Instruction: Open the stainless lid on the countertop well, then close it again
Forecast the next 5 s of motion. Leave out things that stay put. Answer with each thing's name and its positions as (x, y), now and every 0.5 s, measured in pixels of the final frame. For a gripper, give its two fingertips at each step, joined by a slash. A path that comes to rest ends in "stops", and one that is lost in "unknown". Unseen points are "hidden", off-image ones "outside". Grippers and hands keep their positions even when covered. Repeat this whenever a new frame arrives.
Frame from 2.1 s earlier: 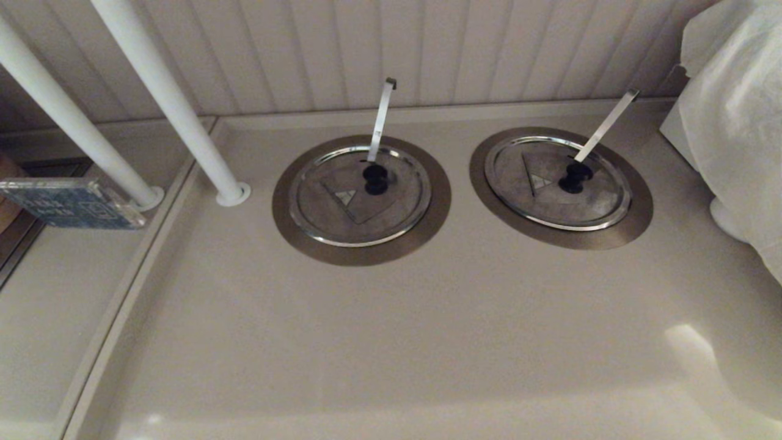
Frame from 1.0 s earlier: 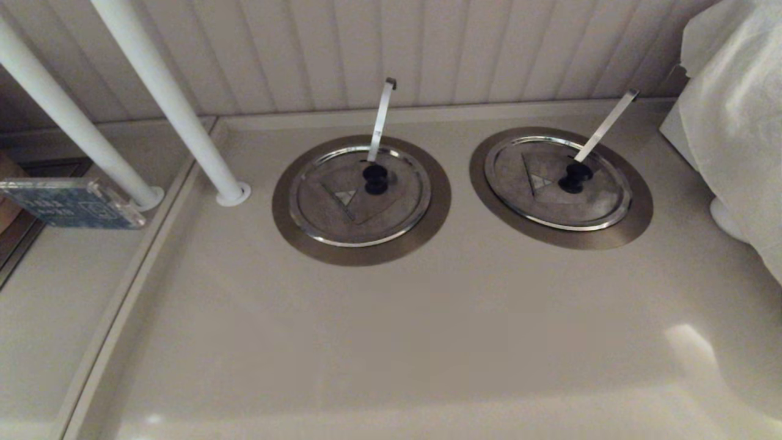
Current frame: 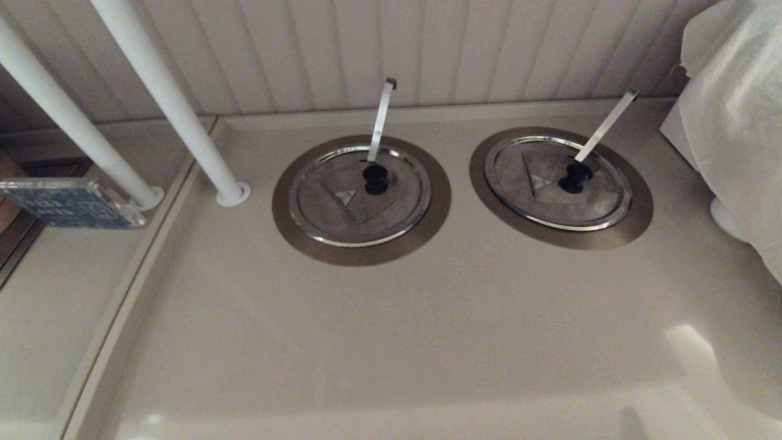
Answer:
robot's right gripper: outside (743, 263)/(745, 263) (686, 225)/(688, 225) (669, 224)/(670, 224) (662, 225)/(663, 225) (661, 222)/(662, 222) (653, 226)/(655, 226) (644, 229)/(660, 228) (615, 205)/(662, 198) (618, 217)/(677, 205) (662, 221)/(734, 209)

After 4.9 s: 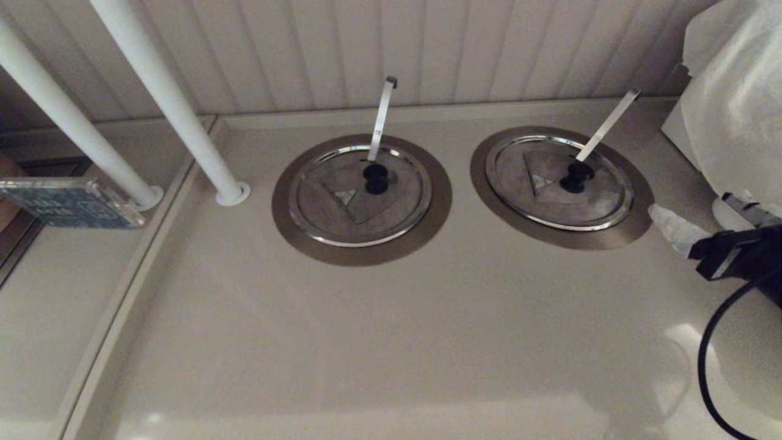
robot's right gripper: (655, 210)/(726, 198) (682, 279)/(754, 257) (704, 261)/(768, 249) (675, 254)/(726, 244) (623, 210)/(684, 214) (577, 176)/(639, 179) (545, 168)/(605, 168) (546, 164)/(606, 164) (558, 154)/(619, 156) (538, 158)/(596, 159) (534, 153)/(593, 154)

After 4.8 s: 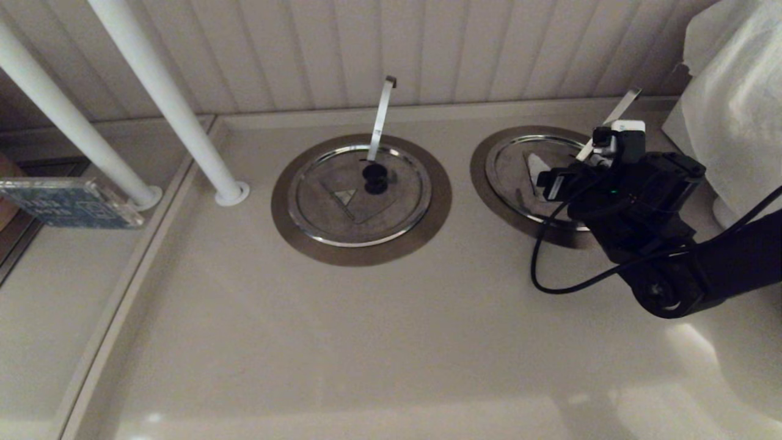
hinged stainless lid with black knob: (562, 178) (562, 178) (562, 178) (562, 178) (562, 178) (562, 177) (561, 174) (558, 170) (555, 167) (551, 167) (547, 167)
robot's right gripper: (533, 156)/(592, 157) (531, 156)/(588, 157) (535, 159)/(591, 161) (535, 163)/(591, 165) (530, 164)/(586, 166) (532, 159)/(589, 161) (531, 151)/(589, 153) (526, 143)/(586, 144) (515, 138)/(576, 137) (508, 143)/(569, 141) (500, 146)/(561, 143)

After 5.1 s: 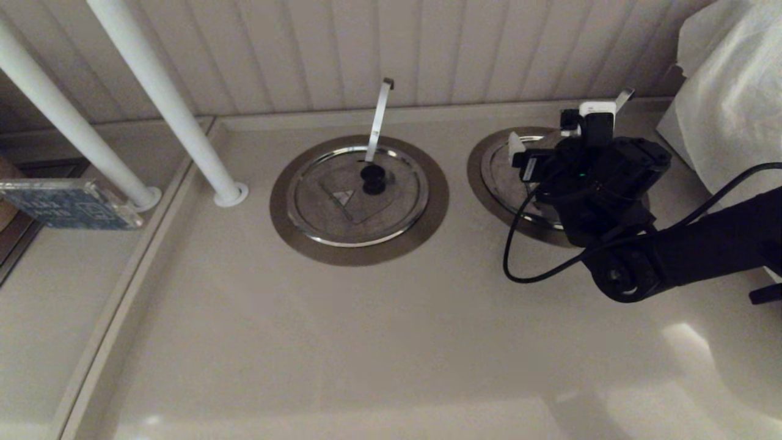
hinged stainless lid with black knob: (546, 166) (540, 167) (520, 174) (519, 176) stops
robot's right gripper: (498, 146)/(559, 143) (487, 146)/(549, 143) (470, 153)/(531, 148) (446, 167)/(509, 159) (444, 161)/(514, 150) (528, 114)/(599, 113) (561, 122)/(623, 125) (548, 130)/(600, 135) (539, 130)/(589, 135) (548, 128)/(572, 130) (569, 114)/(570, 115)

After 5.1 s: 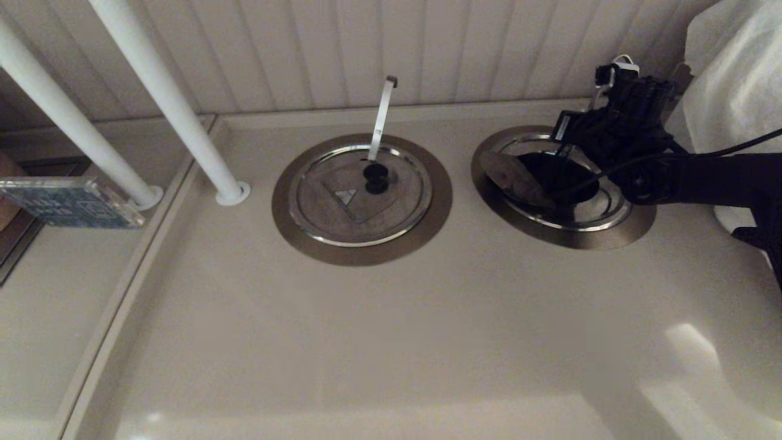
metal ladle with hooked handle: (583, 136) (587, 130) (586, 124) (591, 120) (612, 119) (602, 117) (592, 115) (589, 113) (586, 112) (587, 113) (592, 116)
robot's right gripper: (570, 114)/(572, 114) (583, 108)/(585, 108) (574, 105)/(576, 105) (575, 98)/(577, 99) (602, 95)/(604, 95) (564, 90)/(566, 90) (590, 94)/(593, 94) (601, 85)/(603, 85) (558, 89)/(560, 88) (600, 91)/(603, 91) (599, 85)/(602, 85)

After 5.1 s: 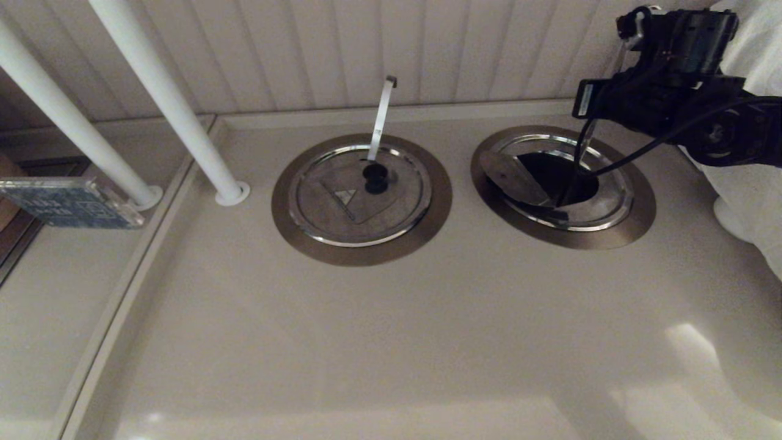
hinged stainless lid with black knob: (516, 180) (516, 180) (516, 180) (516, 180) (516, 180) (516, 180) (516, 180) (516, 180) (516, 179) (527, 175) (540, 171)
metal ladle with hooked handle: (594, 117) (582, 123) (571, 133) (566, 141) stops
robot's right gripper: (585, 89)/(588, 89) (568, 103)/(570, 103) (559, 100)/(593, 100) (567, 123)/(621, 121) (542, 136)/(609, 115) (511, 196)/(570, 152) (499, 227)/(548, 177) (486, 204)/(535, 159) (499, 198)/(547, 154) (511, 187)/(561, 143) (539, 166)/(594, 121)

